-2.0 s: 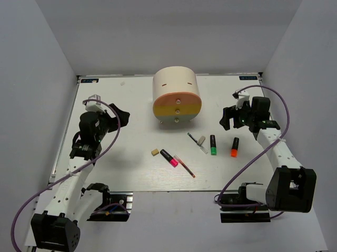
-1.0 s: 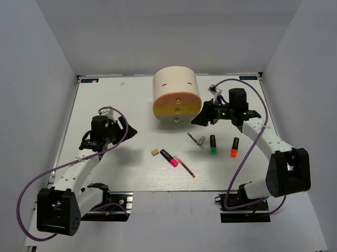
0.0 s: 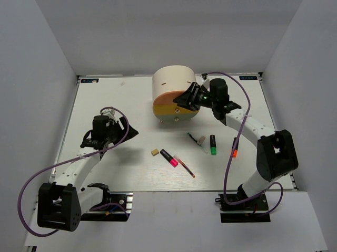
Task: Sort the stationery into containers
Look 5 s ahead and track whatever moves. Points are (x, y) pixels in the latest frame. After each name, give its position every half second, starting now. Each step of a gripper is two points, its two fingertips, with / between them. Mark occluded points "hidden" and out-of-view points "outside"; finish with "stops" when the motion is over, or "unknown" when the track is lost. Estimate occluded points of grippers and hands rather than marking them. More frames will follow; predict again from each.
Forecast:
robot's left gripper: (127, 137)/(138, 132) (128, 137)/(138, 132) (128, 139)/(138, 134) (129, 140)/(138, 135) (131, 139)/(141, 134) (139, 141)/(149, 137) (146, 146)/(154, 146) (150, 149)/(159, 152) (154, 150)/(157, 151) (170, 114)/(173, 115) (182, 92)/(185, 94)
robot's right gripper: (173, 100)/(177, 104) (175, 99)/(179, 103) (175, 99)/(178, 101) (177, 105)/(179, 107) (177, 109)/(179, 111) (176, 114)/(183, 121) (185, 119)/(187, 119) (197, 119)/(201, 117) (200, 120)/(205, 117) (203, 124)/(207, 123) (202, 128)/(205, 127)

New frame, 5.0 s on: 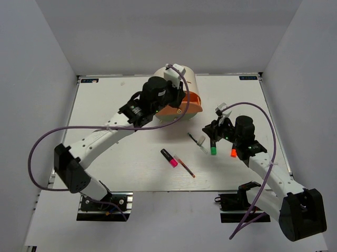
grey-white eraser: (201, 140) (201, 140) (201, 140) (201, 140) (201, 140) (201, 141) (201, 141) (201, 140) (197, 124) (189, 95) (181, 93)
robot's left gripper: (181, 91)/(185, 93) (179, 89)/(182, 90) (172, 91)/(185, 95) (162, 88)/(181, 91) (150, 118)/(167, 119) (148, 124)/(165, 124) (149, 124)/(166, 125) (149, 126)/(166, 126) (149, 129)/(166, 130) (151, 130)/(167, 131) (148, 136)/(165, 136)
robot's right gripper: (203, 128)/(205, 127) (201, 132)/(206, 128) (200, 134)/(207, 128) (203, 138)/(204, 137) (205, 142)/(204, 130) (206, 142)/(202, 131) (204, 144)/(199, 136) (203, 143)/(201, 141) (201, 130)/(201, 127) (190, 94)/(191, 90) (180, 93)/(181, 89)

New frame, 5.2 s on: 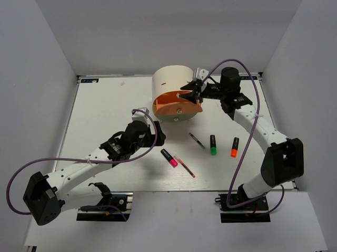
robot's left gripper: (148, 136)/(165, 136) (148, 137)/(164, 137) (149, 139)/(165, 138) (149, 139)/(165, 139) (149, 139)/(165, 139) (151, 140)/(166, 140) (151, 142)/(164, 142) stops
robot's right gripper: (179, 95)/(180, 89) (180, 94)/(180, 94) (183, 111)/(183, 111) (183, 107)/(183, 107) (182, 102)/(182, 102) (181, 122)/(187, 107) (178, 115)/(182, 113) (175, 112)/(181, 113) (175, 109)/(181, 111) (175, 109)/(178, 110) (179, 117)/(181, 119)

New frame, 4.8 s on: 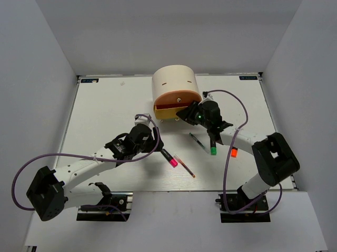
pink-capped highlighter: (169, 158) (169, 158) (169, 158) (169, 158) (169, 158) (169, 158) (168, 159) (168, 155) (172, 137) (177, 101) hidden
robot's left gripper: (150, 144)/(163, 144) (152, 145)/(165, 145) (154, 146)/(166, 146) (155, 147)/(165, 147) (155, 151)/(163, 148) (158, 155)/(168, 151) (161, 155)/(169, 152) (159, 157)/(163, 155) (168, 126)/(172, 125) (173, 87)/(178, 86) (171, 88)/(175, 86)
robot's right gripper: (178, 113)/(180, 115) (177, 119)/(182, 121) (179, 124)/(186, 126) (186, 126)/(186, 126) (194, 127)/(198, 126) (205, 128)/(208, 127) (208, 126)/(211, 126) (209, 125)/(212, 124) (207, 131)/(207, 131) (206, 134)/(206, 134) (206, 136)/(206, 136)

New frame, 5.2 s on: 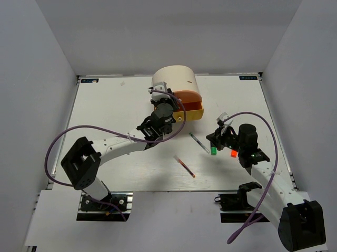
green-capped highlighter: (213, 145) (213, 145) (213, 145) (213, 145) (213, 145) (213, 145) (214, 145) (214, 145) (209, 137) (197, 117) (189, 104)
robot's left gripper: (167, 93)/(172, 92) (163, 92)/(168, 91) (164, 97)/(168, 96) (161, 98)/(174, 94) (159, 103)/(175, 98) (143, 137)/(158, 130) (143, 144)/(158, 137) (145, 146)/(161, 139) stops
robot's right gripper: (206, 136)/(206, 136) (207, 136)/(207, 136) (207, 137)/(207, 137) (204, 141)/(213, 134) (214, 135)/(217, 134) (212, 138)/(220, 137) (211, 140)/(218, 140) (211, 140)/(215, 140) (206, 128)/(209, 126) (191, 115)/(192, 111) (183, 101)/(183, 96)

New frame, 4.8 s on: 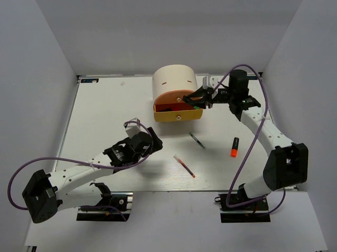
green-capped highlighter: (191, 103) (186, 105) (182, 107) stops
orange-capped highlighter: (235, 147) (235, 147) (235, 147) (235, 147) (238, 150) (243, 155) (243, 156) (243, 156) (243, 156) (237, 154) (226, 122)
robot's right gripper: (186, 102)/(186, 97) (182, 104)/(181, 99) (185, 112)/(185, 98) (218, 101)/(220, 100) (227, 138)/(234, 138) (230, 137)/(237, 136) (232, 144)/(244, 140) (233, 150)/(245, 146) (235, 154)/(246, 151) (232, 152)/(236, 151) (221, 124)/(223, 121)

